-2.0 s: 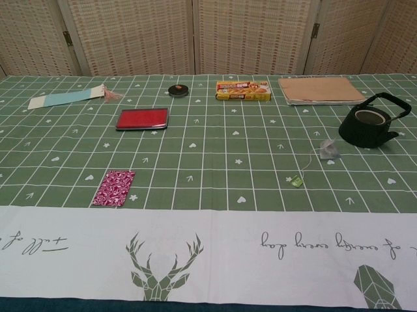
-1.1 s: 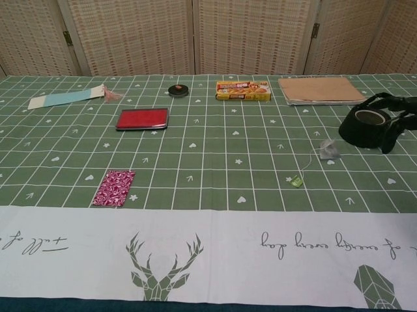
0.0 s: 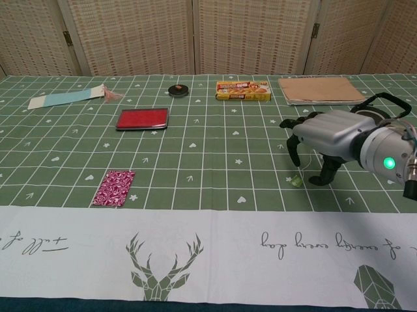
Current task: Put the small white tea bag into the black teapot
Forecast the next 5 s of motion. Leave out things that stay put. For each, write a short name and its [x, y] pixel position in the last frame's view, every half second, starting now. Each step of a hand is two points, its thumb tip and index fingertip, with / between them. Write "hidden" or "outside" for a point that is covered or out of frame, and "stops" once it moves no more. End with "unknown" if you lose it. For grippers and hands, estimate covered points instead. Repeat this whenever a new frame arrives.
small white tea bag: [329, 151] [329, 151] [329, 151] [329, 151] [329, 151] [327, 152] [311, 155] [290, 143] [341, 103] [373, 77] [343, 100]
five-fingered robot hand: [310, 180]/[298, 165] [304, 182]/[295, 171] [300, 184]/[294, 175] [299, 183]/[297, 176] [299, 180]/[301, 176] [299, 161]/[300, 156] [313, 101]/[316, 95] [341, 49]/[345, 42] outside outside [397, 1]/[401, 0]

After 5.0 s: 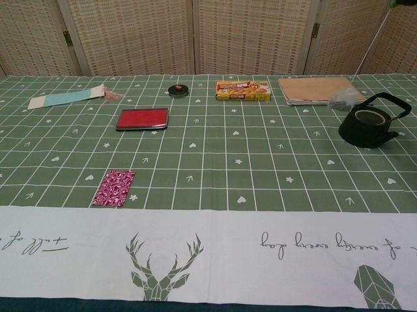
small white tea bag: [343, 100] [363, 103] [364, 106] [375, 107] [378, 114] [372, 115] [370, 119] stops
five-fingered robot hand: [397, 1]/[401, 0] [402, 15]/[407, 10] [407, 21]/[411, 14] outside outside outside [411, 65]/[414, 59] [416, 70]/[416, 64] outside outside outside

